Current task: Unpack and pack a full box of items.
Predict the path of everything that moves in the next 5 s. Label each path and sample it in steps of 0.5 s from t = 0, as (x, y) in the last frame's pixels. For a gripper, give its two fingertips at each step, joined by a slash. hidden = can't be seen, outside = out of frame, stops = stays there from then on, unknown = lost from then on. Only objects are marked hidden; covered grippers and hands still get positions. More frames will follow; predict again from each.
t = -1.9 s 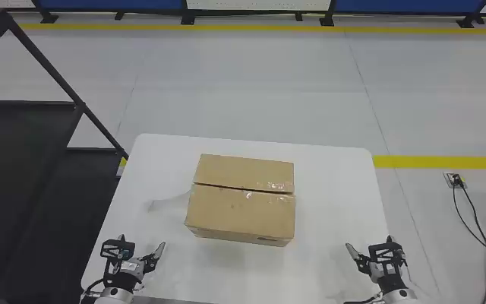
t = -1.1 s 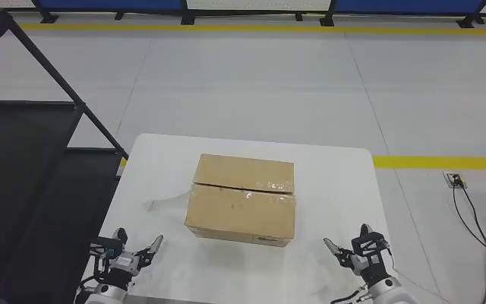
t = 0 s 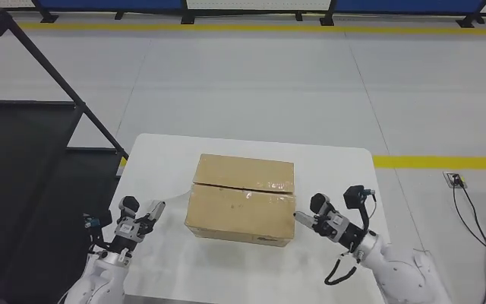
cardboard box: (241, 201) (241, 201) (241, 201) (240, 209) (239, 211) (239, 211) (239, 211) (240, 207) (241, 202) (241, 202) (241, 207)
robot's left gripper: (129, 198)/(165, 204) (133, 194)/(166, 199) (141, 189)/(172, 196) (164, 208)/(191, 236) (168, 219)/(195, 248) (171, 218)/(198, 248) (172, 219)/(201, 250) (175, 221)/(203, 252) (175, 222)/(203, 253) (178, 223)/(206, 255) (179, 228)/(207, 263)
robot's right gripper: (294, 216)/(314, 198) (286, 206)/(296, 195) (303, 247)/(293, 214) (289, 295)/(287, 254) (291, 236)/(284, 225) (285, 219)/(277, 220) (277, 184)/(275, 196) (278, 149)/(280, 159) (271, 141)/(280, 149) (267, 133)/(279, 144) (266, 129)/(282, 146)

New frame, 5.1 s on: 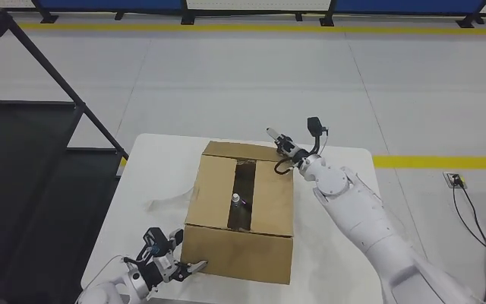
robot's left gripper: (181, 229)/(207, 264) (148, 209)/(181, 226) (149, 206)/(186, 215) (159, 206)/(196, 217) (152, 206)/(189, 217) (153, 211)/(192, 237) (165, 197)/(206, 218) (133, 200)/(176, 212) (123, 214)/(164, 219) (116, 207)/(158, 212) (133, 178)/(180, 200)
robot's right gripper: (267, 128)/(282, 145) (268, 122)/(273, 137) (247, 144)/(253, 156) (225, 166)/(240, 178) (228, 158)/(234, 176) (220, 145)/(222, 165) (203, 145)/(205, 161) (207, 151)/(210, 161) (234, 142)/(231, 148) (247, 147)/(240, 151) (272, 153)/(261, 151)

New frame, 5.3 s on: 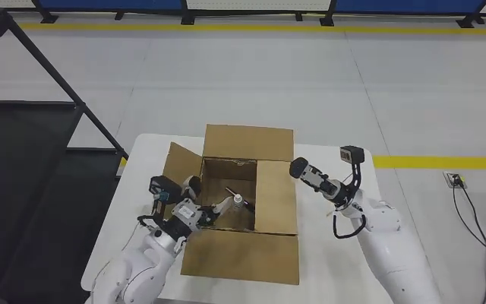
robot's left gripper: (195, 178)/(234, 200) (219, 184)/(254, 202) (248, 197)/(276, 206) (259, 204)/(285, 207) (274, 189)/(303, 200) (309, 198)/(342, 214) (315, 205)/(350, 220) (291, 167)/(323, 182) (166, 175)/(191, 185) (137, 189)/(157, 196) (117, 189)/(128, 181)
robot's right gripper: (306, 174)/(292, 163) (318, 184)/(305, 171) (331, 179)/(316, 167) (347, 180)/(330, 168) (363, 178)/(342, 165) (423, 190)/(395, 172) (439, 196)/(408, 178) (398, 177)/(379, 155) (283, 178)/(297, 154) (260, 183)/(279, 160) (227, 216)/(251, 182)

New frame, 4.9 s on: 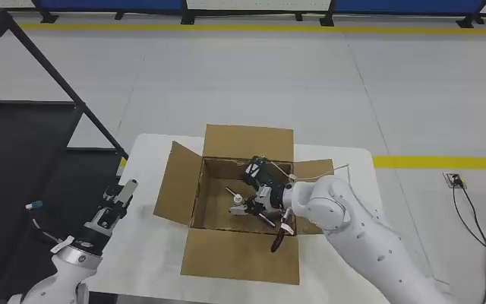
small clear bottle with white cap: (238, 203) (238, 203) (235, 196) (278, 183) (331, 178) (358, 190) (361, 195) (360, 195) hidden hidden (360, 195)
robot's left gripper: (121, 188)/(134, 182) (117, 189)/(128, 181) (117, 189)/(128, 181) (117, 189)/(128, 181) (117, 189)/(128, 181) (117, 189)/(128, 181) (117, 189)/(128, 181) (117, 189)/(128, 181) (117, 189)/(128, 181) (103, 194)/(110, 185) (97, 196)/(102, 187)
robot's right gripper: (229, 213)/(253, 179) (221, 218)/(246, 187) (227, 199)/(232, 193) (249, 178)/(256, 172) (336, 168)/(346, 167) (358, 184)/(366, 185) (360, 187)/(369, 189) (347, 182)/(382, 188) (300, 164)/(349, 149) (226, 203)/(253, 167) (234, 212)/(253, 190)

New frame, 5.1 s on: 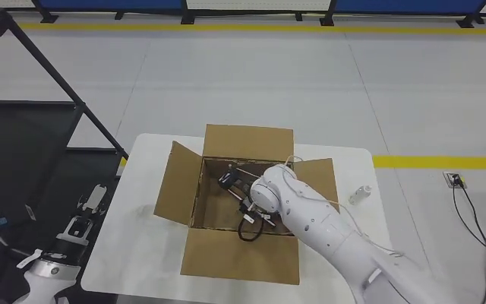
metal rods with black band: (251, 207) (251, 207) (250, 207) (245, 201) (239, 190) (266, 183) (342, 188) (358, 232) (349, 230) (346, 229) (343, 229)
robot's right gripper: (235, 214)/(254, 193) (242, 212)/(254, 200) (246, 212)/(253, 204) (240, 200)/(241, 199) (231, 187)/(232, 186) (249, 181)/(250, 179) (338, 187)/(341, 186) (354, 229)/(356, 229) (347, 228)/(349, 228) (340, 226)/(342, 226) (334, 221)/(349, 220)

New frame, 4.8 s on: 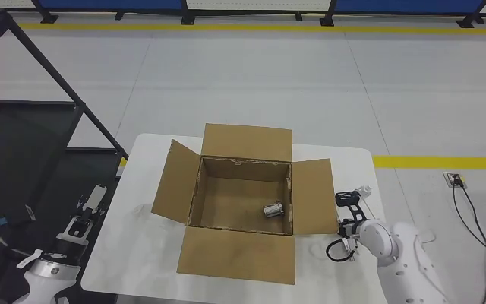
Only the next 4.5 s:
robot's right gripper: (334, 227)/(346, 226) (344, 204)/(367, 201) (272, 195)/(292, 175) (248, 215)/(268, 183) (249, 220)/(267, 186) (262, 227)/(272, 187) (267, 225)/(274, 195) (264, 214)/(268, 200) (259, 213)/(266, 194) (252, 222)/(264, 186)

